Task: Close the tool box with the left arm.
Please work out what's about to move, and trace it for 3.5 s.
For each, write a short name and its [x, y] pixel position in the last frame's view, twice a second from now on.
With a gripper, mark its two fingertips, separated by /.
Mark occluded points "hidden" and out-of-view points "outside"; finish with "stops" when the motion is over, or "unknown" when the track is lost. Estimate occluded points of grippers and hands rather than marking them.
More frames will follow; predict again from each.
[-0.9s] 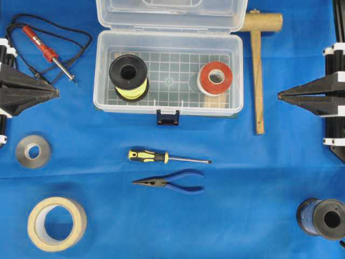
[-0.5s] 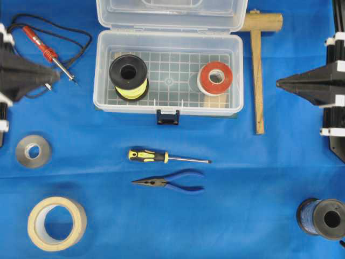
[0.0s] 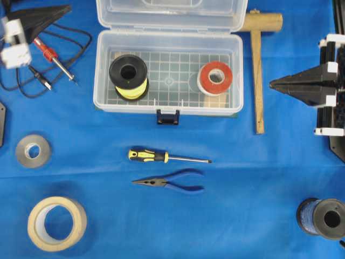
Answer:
clear plastic toolbox lid: [171, 13] [171, 13] [171, 13] [171, 13] [173, 13] [179, 26] [172, 56] [170, 62]
robot's left gripper: outside/[76, 9] outside outside outside outside/[150, 2] [139, 30]/[143, 71] [127, 89]/[126, 131] [107, 78]/[103, 125]
robot's right gripper: [281, 92]/[281, 85] [277, 95]/[277, 89] [272, 98]/[272, 92] stops

